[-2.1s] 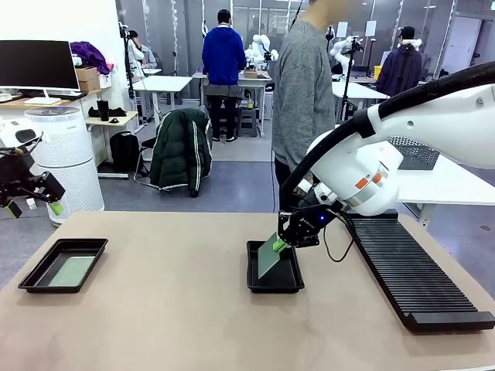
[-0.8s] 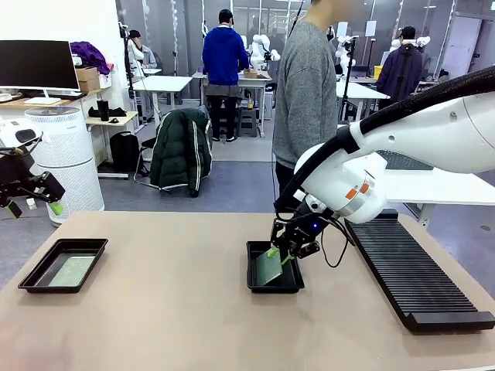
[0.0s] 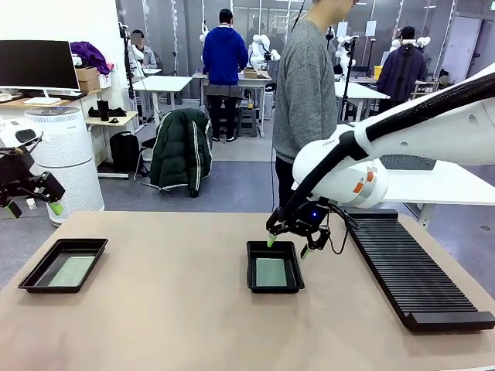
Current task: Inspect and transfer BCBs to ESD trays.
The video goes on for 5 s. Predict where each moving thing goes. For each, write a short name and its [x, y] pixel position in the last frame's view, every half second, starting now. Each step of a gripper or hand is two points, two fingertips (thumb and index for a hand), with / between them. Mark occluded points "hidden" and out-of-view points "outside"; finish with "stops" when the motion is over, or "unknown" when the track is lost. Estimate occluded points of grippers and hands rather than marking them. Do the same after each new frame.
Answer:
human hand: outside outside outside outside outside outside outside [322, 189]/[317, 191] [323, 194]/[318, 197] [324, 200]/[319, 202] [325, 199]/[319, 202]
robot's left gripper: [60, 212]/[23, 215] [60, 212]/[23, 215] [60, 212]/[23, 215] [60, 212]/[23, 215] [60, 212]/[23, 215] [61, 212]/[24, 214] [101, 196]/[68, 201] [162, 207]/[132, 217] [210, 220]/[181, 231] [236, 230]/[208, 241] [257, 240]/[227, 252]
robot's right gripper: [301, 257]/[270, 245] [304, 252]/[272, 240] [304, 254]/[272, 242] [304, 254]/[272, 242] [304, 254]/[272, 242] [304, 254]/[272, 242] [325, 242]/[292, 232] [357, 232]/[321, 226] [364, 234]/[328, 228] stops

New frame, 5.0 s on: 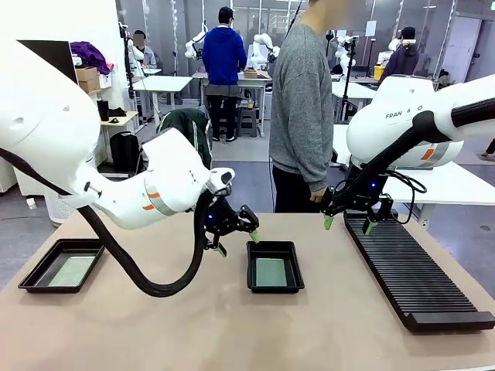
green circuit board: [271, 273] [271, 273] [271, 273] [271, 273] [271, 273] [272, 273] [272, 273] [272, 273] [252, 274] [228, 276] [202, 277]
black plastic tray: [274, 267] [274, 267] [274, 267] [274, 267] [274, 268] [275, 268] [275, 268] [275, 267] [253, 269] [226, 270] [198, 271]
human hand: [325, 199]/[319, 202] [325, 199]/[319, 201] [328, 196]/[323, 198] [330, 192]/[325, 195] [330, 188]/[324, 191] [328, 185]/[323, 187] [327, 183]/[321, 186] [325, 182]/[320, 184] [324, 183]/[319, 186] [323, 185]/[318, 188] [322, 188]/[317, 190]
robot's left gripper: [257, 240]/[227, 252] [266, 250]/[234, 258] [269, 249]/[240, 254] [267, 255]/[246, 256] [261, 258]/[250, 259] [254, 260]/[252, 260] [253, 260]/[252, 260] [253, 260]/[252, 260] [250, 258]/[249, 258] [223, 256]/[222, 256] [180, 262]/[179, 262]

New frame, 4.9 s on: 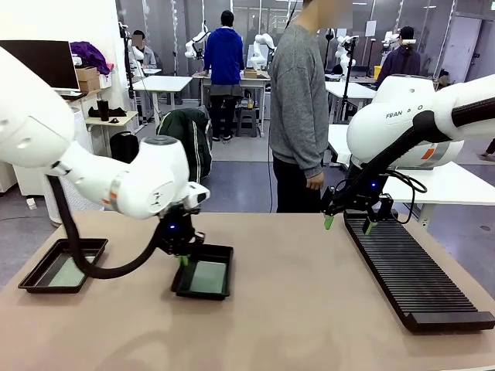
green circuit board: [208, 277] [179, 276] [150, 274] [139, 274] stops
black plastic tray: [204, 271] [174, 269] [143, 267] [133, 268] stops
human hand: [322, 187]/[317, 189] [323, 191]/[318, 193] [325, 194]/[319, 196] [325, 196]/[319, 198] [324, 198]/[319, 200] [323, 199]/[318, 201] [323, 199]/[317, 202] [324, 199]/[318, 201] [327, 198]/[321, 200] [329, 194]/[323, 196] [333, 187]/[327, 189]
robot's left gripper: [189, 261]/[188, 261] [146, 259]/[145, 259] [123, 254]/[122, 254] [114, 258]/[113, 258] [114, 258]/[113, 258] [114, 258]/[113, 258] [119, 257]/[109, 257] [127, 250]/[99, 251] [129, 240]/[96, 241] [125, 223]/[90, 221] [127, 216]/[92, 215]

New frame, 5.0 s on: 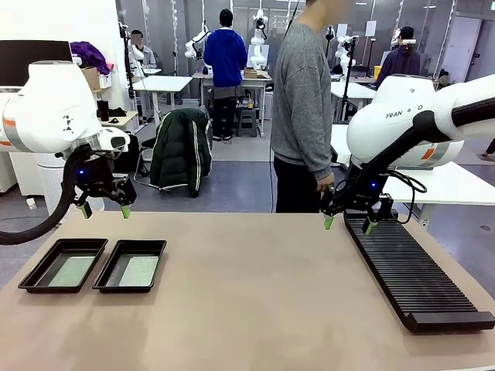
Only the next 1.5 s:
human hand: [333, 187]/[327, 189] [327, 182]/[321, 186] [324, 182]/[319, 185] [323, 182]/[317, 185]

